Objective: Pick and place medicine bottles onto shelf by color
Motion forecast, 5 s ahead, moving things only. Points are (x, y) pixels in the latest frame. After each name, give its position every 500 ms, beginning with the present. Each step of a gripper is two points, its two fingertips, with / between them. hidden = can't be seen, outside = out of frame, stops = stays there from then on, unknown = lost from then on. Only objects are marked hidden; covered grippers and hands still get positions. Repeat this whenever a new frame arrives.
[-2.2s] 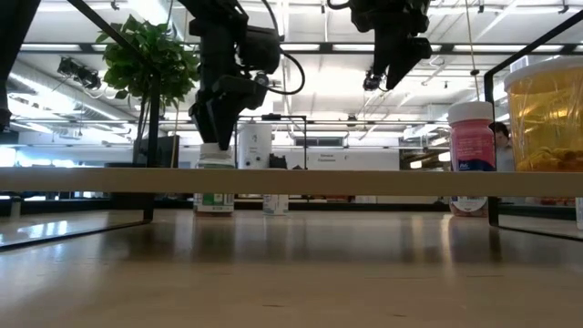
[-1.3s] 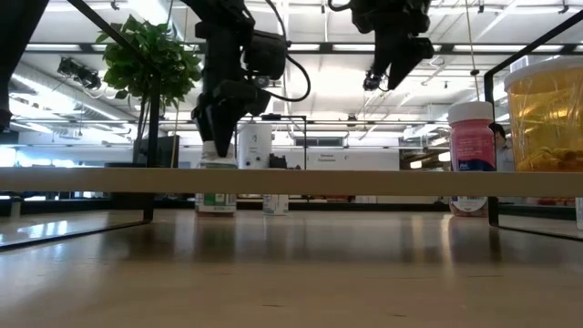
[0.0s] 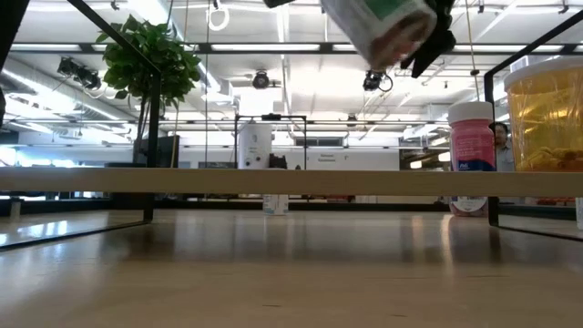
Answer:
green-label bottle: (372, 7) (380, 38) (394, 55) (397, 66) (391, 77) (386, 80) (381, 81) (361, 88) (359, 87) (361, 84) (363, 82)
robot's left gripper: outside (343, 25)/outside (353, 38)/outside (355, 46)/outside (349, 56)/(366, 1) (348, 58)/(365, 4) (349, 61)/(368, 8) (359, 57)/outside (366, 51)/outside (397, 27)/outside (334, 29)/outside

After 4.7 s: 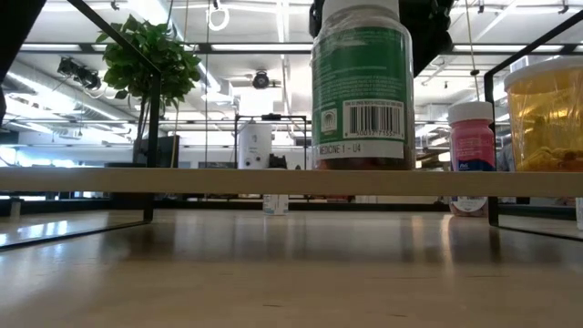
green-label bottle: (363, 82) (363, 82) (363, 82) (386, 80) (393, 81) (400, 82) stops
robot's left gripper: (393, 28)/outside (303, 32)/(307, 10) (292, 62)/(292, 50) (326, 55)/(328, 46) (342, 61)/(345, 53) (302, 83)/(303, 72) (301, 46)/(300, 32) (288, 51)/(288, 36) (272, 42)/(275, 28) (264, 28)/(268, 13) (260, 27)/(264, 12)
robot's right gripper: (403, 69)/(412, 78) (403, 69)/(412, 78) (395, 67)/(405, 76) (396, 67)/(405, 76) (397, 67)/(406, 76) (411, 82)/(423, 85) (456, 137)/(469, 136) (456, 148)/(473, 145) (464, 172)/(481, 170) (461, 186)/(478, 186) (466, 186)/(476, 186)

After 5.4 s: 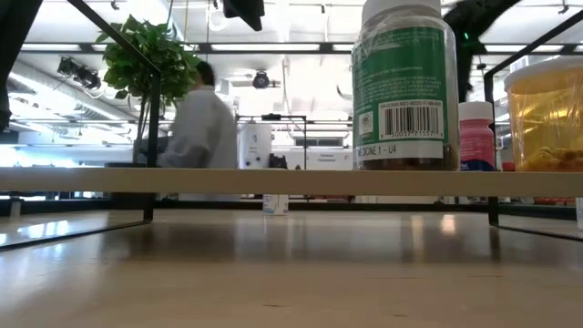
pink bottle with blue label: hidden hidden (351, 102) (357, 111) (362, 118) (362, 123) (362, 127) stops
robot's left gripper: (257, 28)/(260, 13) (257, 27)/(259, 13) outside outside outside outside outside outside outside outside outside
robot's right gripper: (434, 162)/(445, 164) (381, 102)/(389, 109) (351, 91)/(362, 101) (364, 88)/(374, 101) (374, 120)/(386, 128) (362, 120)/(378, 130) (361, 91)/(381, 109) (286, 88)/(311, 100) (259, 141)/(283, 151) (267, 158)/(294, 165) (261, 170)/(288, 177)

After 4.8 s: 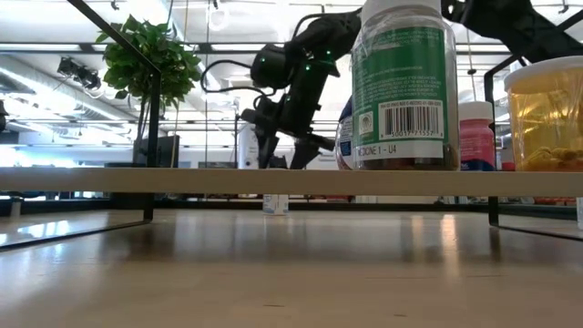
small white bottle: (276, 191) (276, 191) (281, 184) (275, 149) (267, 121) (264, 124) (263, 137) (268, 139) (273, 138) stops
robot's right gripper: (261, 171)/(288, 178) (266, 172)/(286, 177) (268, 170)/(283, 175) (262, 112)/(273, 120) (267, 90)/(271, 103) (260, 80)/(264, 95) (267, 111)/(271, 123) (276, 114)/(280, 126) (279, 108)/(287, 127) (278, 71)/(286, 96) (274, 27)/(286, 56)

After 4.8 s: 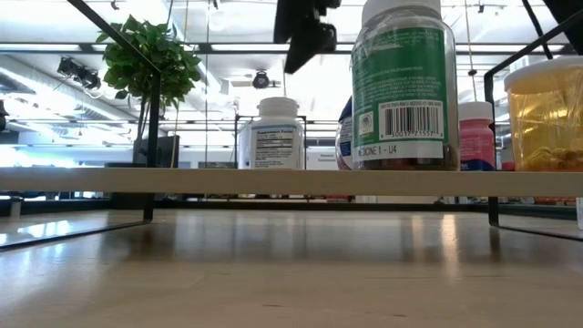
yellow-label bottle: hidden hidden hidden hidden hidden hidden hidden hidden (69, 26) (159, 3) (196, 23)
robot's left gripper: outside outside (33, 8)/outside outside outside outside outside outside outside outside outside
robot's right gripper: (279, 46)/(289, 74) (280, 10)/(294, 39) outside/(319, 14) (306, 5)/(321, 20) (306, 5)/(321, 20) (305, 5)/(321, 21) (305, 4)/(321, 20) stops

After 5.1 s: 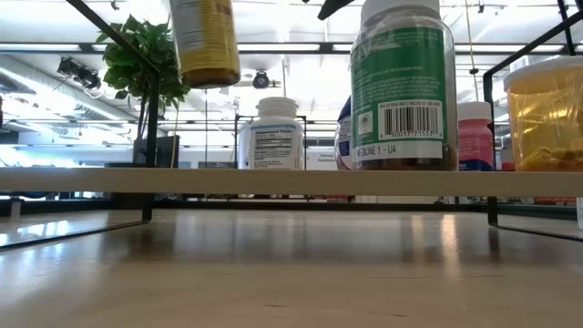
yellow-label bottle: (203, 27) (202, 51) (181, 86) (179, 105) stops
robot's left gripper: outside (212, 21)/outside (195, 73)/(182, 51) (197, 77)/(182, 55) (197, 79)/(184, 55) (199, 81)/(185, 56) (200, 84)/(184, 52) (207, 59)/(190, 11) outside outside outside
robot's right gripper: (305, 3)/(320, 19) (313, 9)/(328, 24) (323, 12)/(336, 25) (323, 12)/(336, 26) (323, 12)/(337, 26) (323, 12)/(337, 26) (323, 12)/(336, 26) (322, 12)/(336, 25) (318, 9)/(331, 23) (320, 10)/(330, 22) (317, 5)/(330, 20)

